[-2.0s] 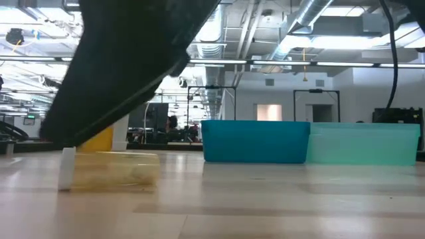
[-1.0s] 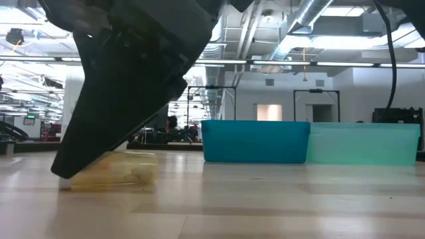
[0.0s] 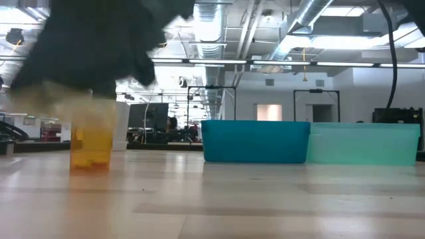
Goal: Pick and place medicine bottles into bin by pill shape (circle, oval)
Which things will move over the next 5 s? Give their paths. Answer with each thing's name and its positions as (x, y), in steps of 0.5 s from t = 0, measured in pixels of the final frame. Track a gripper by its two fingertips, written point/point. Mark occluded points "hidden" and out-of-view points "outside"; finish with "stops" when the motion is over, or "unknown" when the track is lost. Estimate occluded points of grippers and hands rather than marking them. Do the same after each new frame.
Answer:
pale yellow pill bottle: (53, 104) (115, 1) hidden hidden hidden hidden hidden hidden hidden hidden hidden
robot's left gripper: (148, 22)/(148, 1) (148, 21)/outside outside outside outside outside outside outside outside outside outside
robot's right gripper: (14, 96)/(36, 107) outside outside outside outside outside outside outside outside outside outside

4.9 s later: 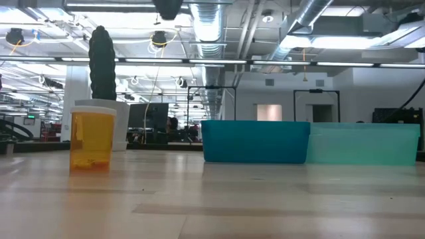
pale yellow pill bottle: hidden hidden (178, 0) (181, 0) (183, 0) (183, 0) (183, 0) hidden (314, 36) (345, 95) (337, 126)
robot's left gripper: outside outside (188, 1)/outside outside outside (191, 0)/outside (192, 2)/outside (182, 7)/outside outside outside outside
robot's right gripper: outside outside outside outside outside outside outside outside (292, 1)/(293, 8) (339, 87)/(345, 88) (332, 119)/(339, 118)

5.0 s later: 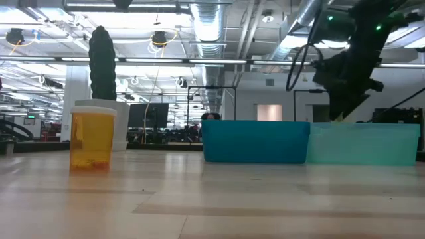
robot's right gripper: (332, 119)/(339, 118) (320, 129)/(327, 128) (330, 124)/(338, 125) (331, 138)/(339, 138) (330, 140)/(338, 139) (326, 139)/(339, 138) (324, 105)/(336, 106) (321, 80)/(332, 85) outside/(283, 18) outside outside/(101, 42)

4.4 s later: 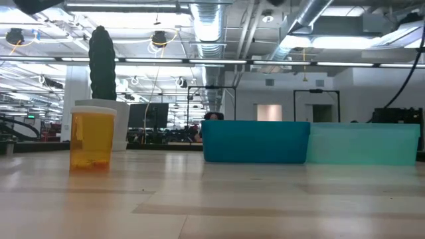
orange pill bottle: (92, 138) (92, 138) (92, 138) (92, 135) (97, 121) (101, 108) (167, 100) (248, 94) hidden hidden hidden
robot's right gripper: outside outside/(107, 28) (62, 80)/(113, 99) (63, 116)/(113, 127) (71, 125)/(112, 133) (80, 113)/(107, 122) (158, 33)/(173, 43) (245, 69)/(257, 75) (249, 113)/(262, 115) (248, 131)/(261, 131) (248, 135)/(261, 135)

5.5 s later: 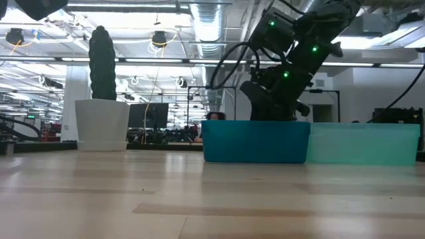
robot's left gripper: outside outside outside (82, 14)/outside (75, 41)/(58, 6) (77, 72)/(67, 42) outside (37, 8)/outside (80, 29)/outside (99, 44)/(67, 20) (102, 47)/(73, 22)
robot's right gripper: (247, 133)/(262, 135) (258, 70)/(271, 78) (319, 27)/(326, 39) (336, 56)/(340, 71) (333, 71)/(335, 87) (333, 72)/(334, 88) (341, 41)/(332, 63) (352, 36)/(335, 58) (356, 42)/(336, 63) (352, 49)/(334, 65) (350, 52)/(332, 67)

